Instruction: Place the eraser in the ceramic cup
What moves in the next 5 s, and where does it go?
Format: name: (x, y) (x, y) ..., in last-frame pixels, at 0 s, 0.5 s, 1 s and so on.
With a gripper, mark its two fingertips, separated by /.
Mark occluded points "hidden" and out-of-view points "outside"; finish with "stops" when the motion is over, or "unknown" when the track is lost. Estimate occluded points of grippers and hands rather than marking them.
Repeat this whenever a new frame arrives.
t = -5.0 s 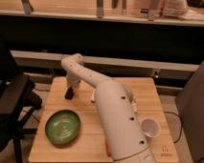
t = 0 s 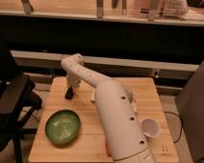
black eraser: (71, 91) (71, 91) (71, 91) (73, 93) (74, 94) (72, 93) (72, 94) (73, 93) (73, 92) (74, 91) (75, 90)
robot's right gripper: (76, 93)/(75, 92) (76, 93)/(75, 92) (80, 96)/(71, 90) (77, 94)/(74, 91) (80, 96)/(71, 89) (82, 97)/(69, 87) (82, 95)/(66, 86) (82, 96)/(66, 87) (82, 98)/(68, 91) (77, 96)/(72, 93) (73, 91)/(72, 90)

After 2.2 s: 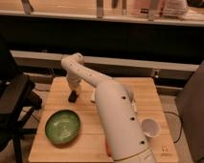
black eraser: (74, 94) (71, 93) (72, 94) (73, 93) (74, 92) (75, 91) (76, 90) (76, 89) (77, 88) (78, 87) (79, 86)
robot's right gripper: (81, 97)/(70, 88) (82, 96)/(68, 87) (81, 95)/(66, 86) (82, 97)/(67, 89) (80, 98)/(70, 92) (74, 94)/(72, 93) (74, 89)/(73, 89) (76, 89)/(75, 88) (79, 87)/(78, 87) (82, 87)/(81, 86) (84, 86)/(82, 85)

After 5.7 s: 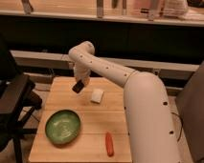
black eraser: (80, 85) (81, 89) (81, 93) (82, 97) (82, 97) (82, 97) (82, 97) (81, 94) (84, 88) (89, 83) (94, 78)
robot's right gripper: (87, 87)/(79, 83) (90, 88)/(77, 80) (89, 88)/(76, 80) (91, 90)/(76, 80) (90, 94)/(75, 84) (87, 98)/(72, 88) (86, 102)/(73, 94) (82, 98)/(77, 95) (82, 89)/(81, 88) (88, 81)/(87, 80) (95, 81)/(94, 80)

